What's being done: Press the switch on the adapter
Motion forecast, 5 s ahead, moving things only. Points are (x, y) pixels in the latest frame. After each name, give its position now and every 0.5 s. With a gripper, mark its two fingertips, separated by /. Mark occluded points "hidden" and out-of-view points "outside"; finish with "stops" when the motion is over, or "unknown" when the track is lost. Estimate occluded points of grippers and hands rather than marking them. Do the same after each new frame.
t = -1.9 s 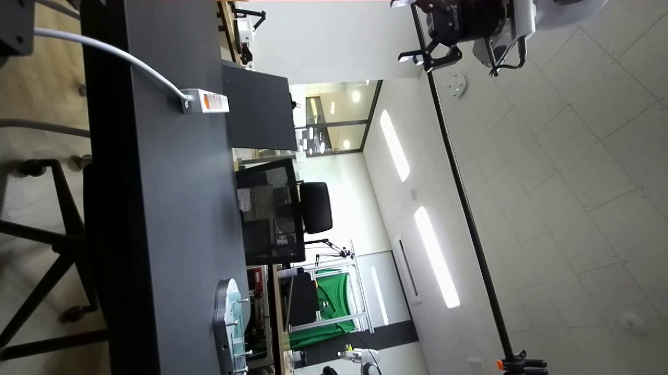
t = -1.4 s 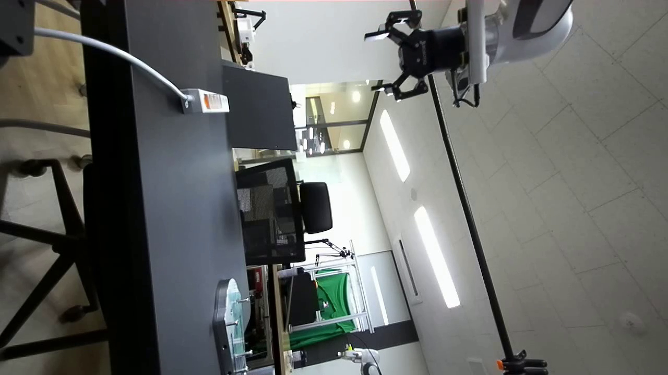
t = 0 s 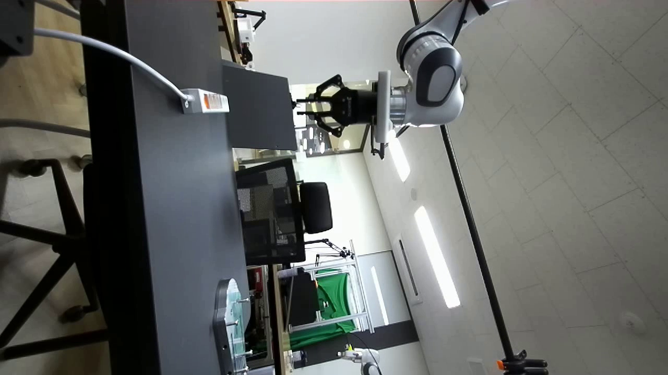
robot gripper: (296, 101)/(296, 114) (289, 103)/(289, 107) (255, 95)/(255, 98) (225, 90)/(224, 93) (217, 92)/(217, 95) (216, 98)/(216, 101) (215, 102)/(215, 106) stops

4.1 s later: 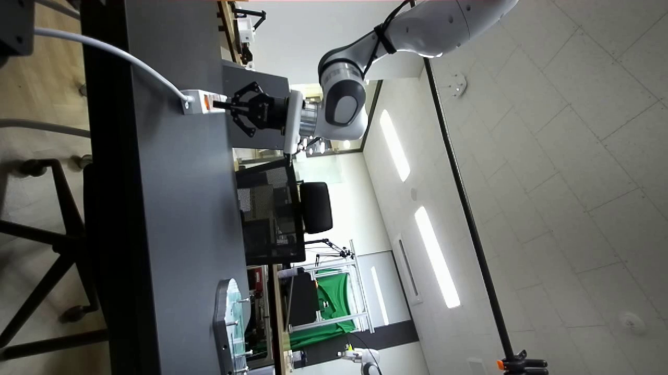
white power strip: (205, 102) (205, 102) (205, 102) (205, 104) (206, 107) (208, 110) (209, 113) (209, 114) (211, 118) (215, 128) (219, 138)
robot gripper: (213, 102)/(213, 105) (212, 103)/(212, 106) (210, 104)/(210, 107) (208, 105)/(208, 108) (209, 108)/(209, 111) (210, 112)/(210, 115) (211, 115)/(211, 118) (211, 115)/(211, 118) (213, 119)/(213, 122) (217, 130)/(217, 133) (220, 138)/(221, 141)

